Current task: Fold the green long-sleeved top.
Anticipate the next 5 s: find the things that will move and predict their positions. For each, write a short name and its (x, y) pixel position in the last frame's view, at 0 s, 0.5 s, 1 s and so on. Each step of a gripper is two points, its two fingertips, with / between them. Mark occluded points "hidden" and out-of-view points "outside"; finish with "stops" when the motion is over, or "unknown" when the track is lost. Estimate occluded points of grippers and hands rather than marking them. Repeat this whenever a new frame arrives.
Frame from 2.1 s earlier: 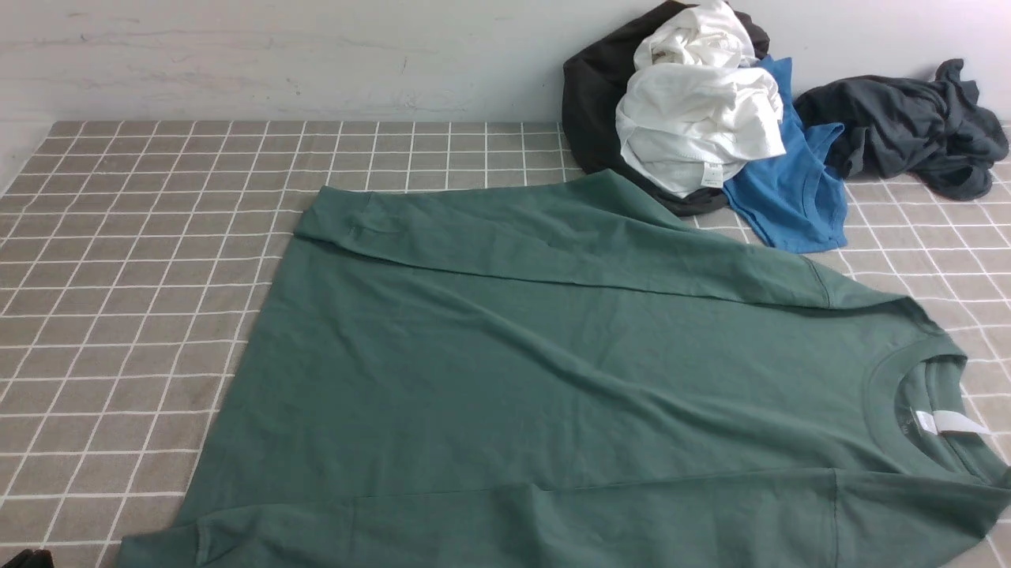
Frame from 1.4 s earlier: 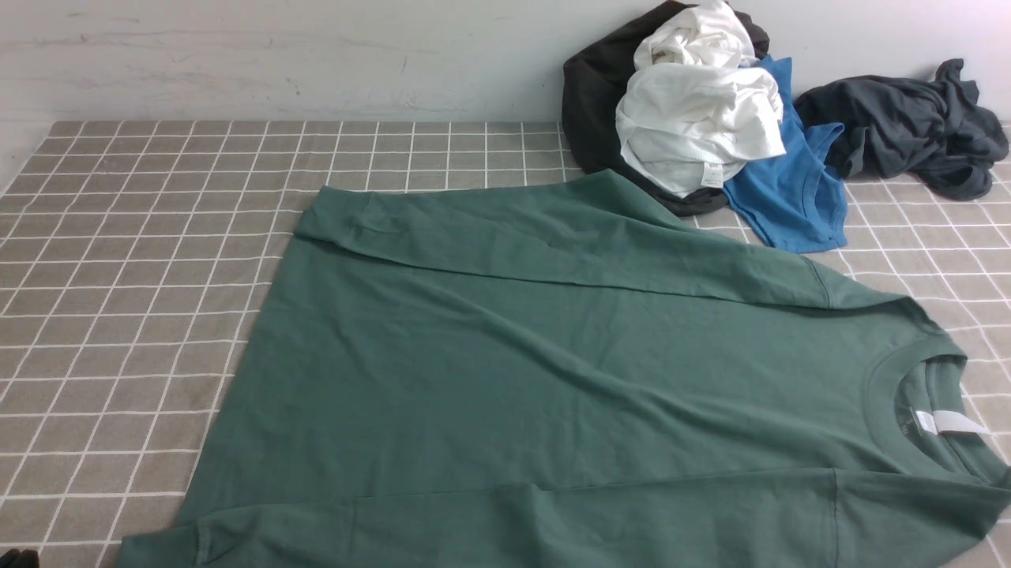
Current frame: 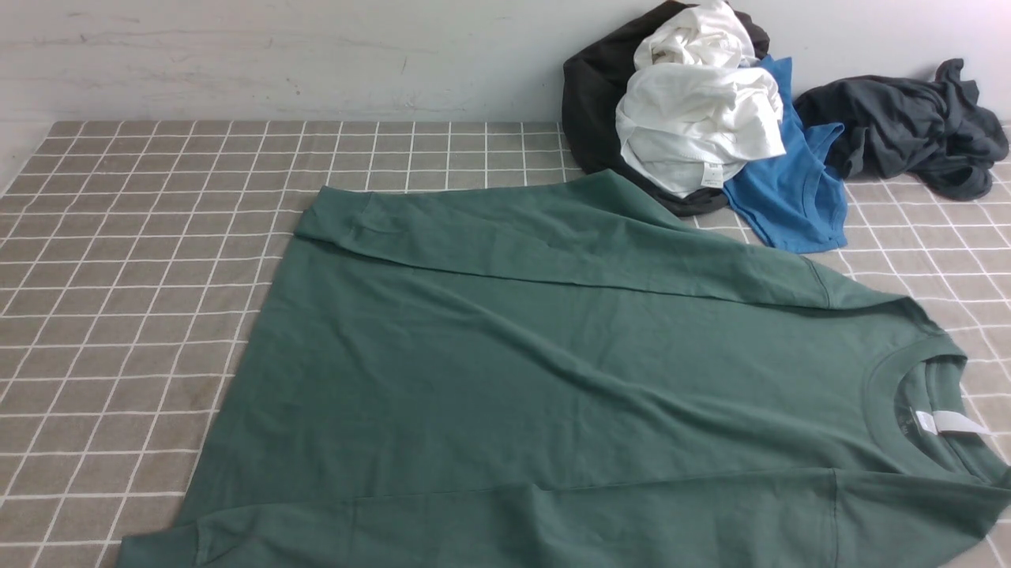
robot's left gripper: outside (1, 415)/(1, 415) (118, 566)/(155, 563) (147, 566)/(175, 561) (194, 322)/(195, 322) (251, 250)/(253, 251) (281, 216)/(323, 217) (315, 235)/(323, 234) (311, 200)/(319, 199) (300, 199)/(338, 198) (326, 204)/(327, 204)
robot's right gripper: outside (960, 438)/(960, 438) (816, 451)/(816, 450) (816, 458)/(816, 458) (815, 456)/(816, 455) (815, 456)/(815, 455) (814, 451)/(815, 451) (803, 438)/(804, 438) (801, 437)/(801, 437) (796, 447)/(796, 447) (791, 458)/(792, 457)

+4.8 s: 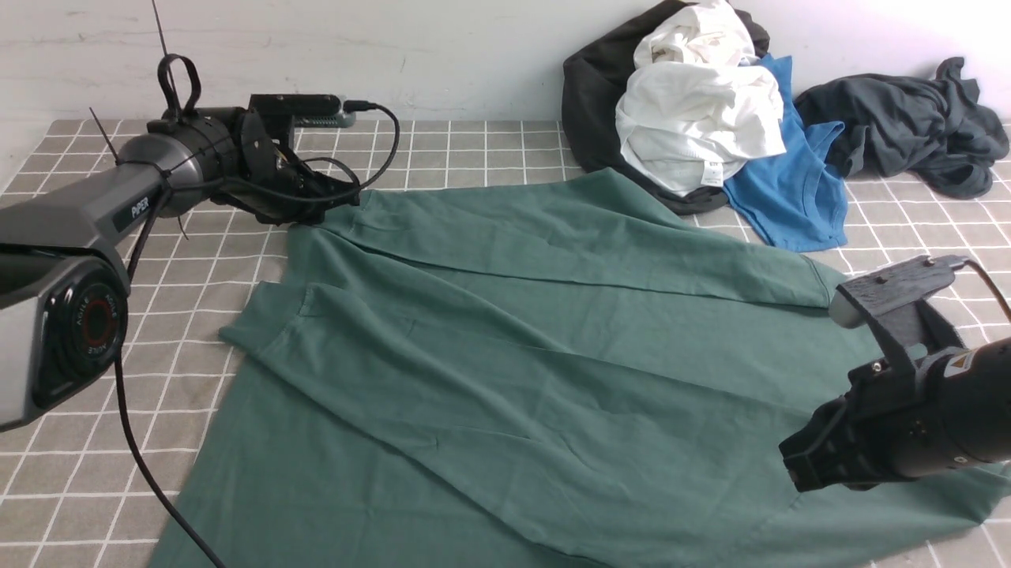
green long-sleeved top: (556, 398) (556, 398) (556, 410) (556, 417) (556, 417) (556, 417) (554, 418) (547, 424) stops
robot's left gripper: (319, 213)/(332, 213) (306, 151)/(307, 151) (263, 248)/(265, 248) (172, 354)/(208, 367) (147, 553)/outside outside outside outside outside (118, 547)/(120, 549) (111, 534)/(114, 536)
robot's right gripper: (792, 458)/(792, 457) (791, 461)/(792, 461) (811, 453)/(811, 453) (828, 430)/(828, 429) (797, 467)/(797, 467) (761, 503)/(761, 503) (760, 506)/(760, 506) (745, 451)/(745, 450) outside/(879, 521) outside/(864, 536) (892, 545)/(892, 544)

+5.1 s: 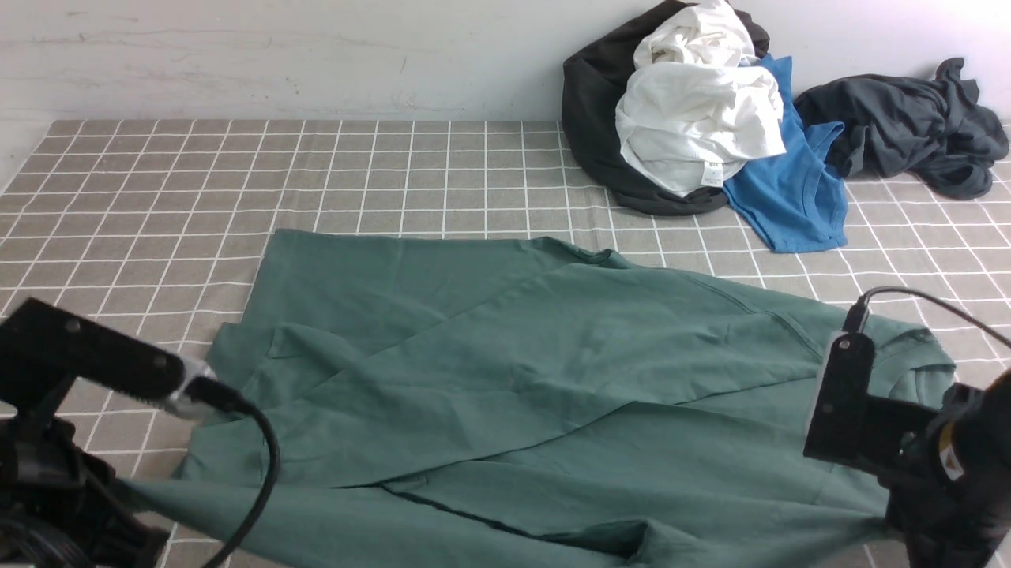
green long-sleeved top: (543, 421) (556, 360) (566, 328) (566, 332) (566, 333) (559, 327) (559, 327) (559, 327) (560, 327) (574, 322) (603, 311)
robot's left gripper: (111, 510)/(114, 512) (206, 281)/(208, 281) (274, 226)/(277, 227) (234, 210)/(280, 215) (218, 107)/(228, 108) (139, 273)/(139, 273) (107, 387)/(107, 387) (80, 395)/(80, 395) (90, 395)/(90, 395) (91, 388)/(91, 388) (93, 375)/(93, 375)
robot's right gripper: (908, 536)/(908, 535) (859, 320)/(859, 319) (803, 274)/(804, 273) (781, 241)/(797, 225) (576, 323)/(576, 322) (550, 229)/(550, 229) (667, 153)/(668, 152) (911, 256)/(950, 259) (885, 372)/(940, 377) outside (718, 173)/(720, 173)

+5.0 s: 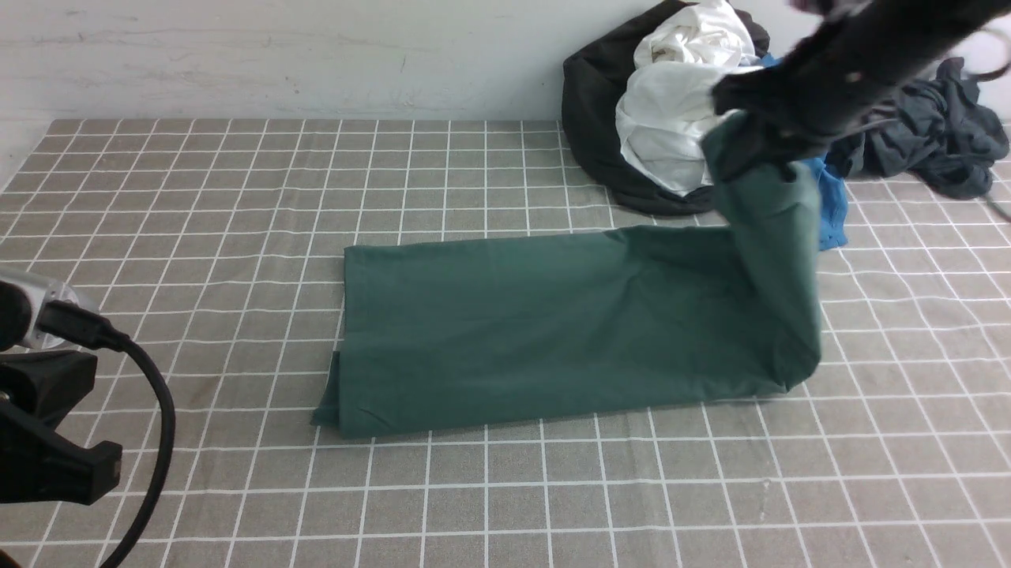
green long-sleeved top: (603, 311) (550, 324) (518, 331) stops
robot's left gripper: (93, 375)/(93, 375) (93, 375)/(93, 375) (99, 375)/(99, 375) (108, 375)/(108, 375) (76, 359)/(76, 359) (80, 373)/(80, 373) (82, 382)/(82, 382) stops
robot's right gripper: (718, 173)/(720, 173) (395, 305)/(397, 304) (389, 251)/(424, 244) (351, 345)/(353, 344) (438, 79)/(438, 79) outside outside (980, 426)/(980, 426) outside outside outside

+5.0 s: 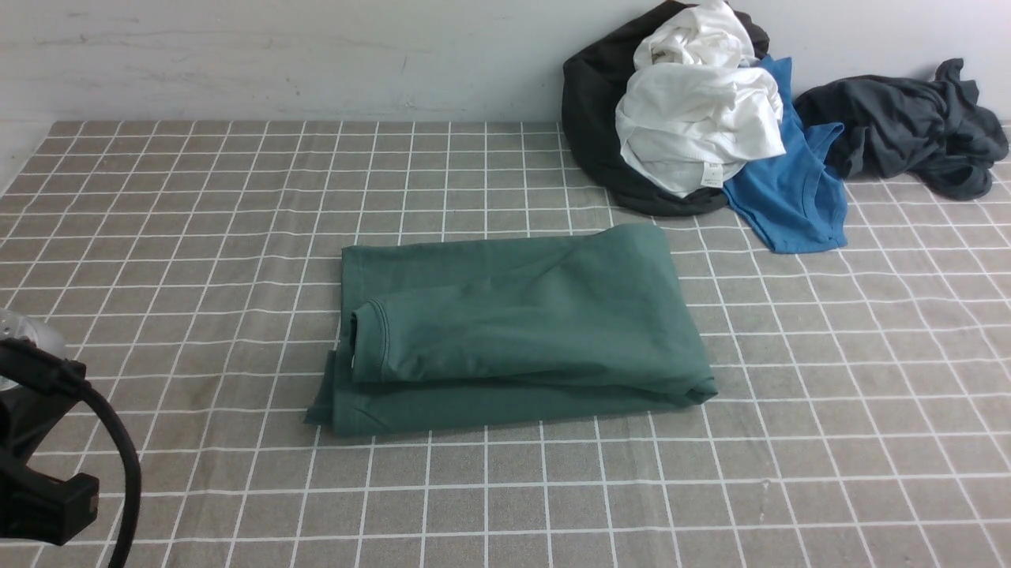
robot's left gripper: (80, 383)/(80, 383) (82, 384)/(82, 384) outside (1, 560)/(1, 560) outside outside outside stops

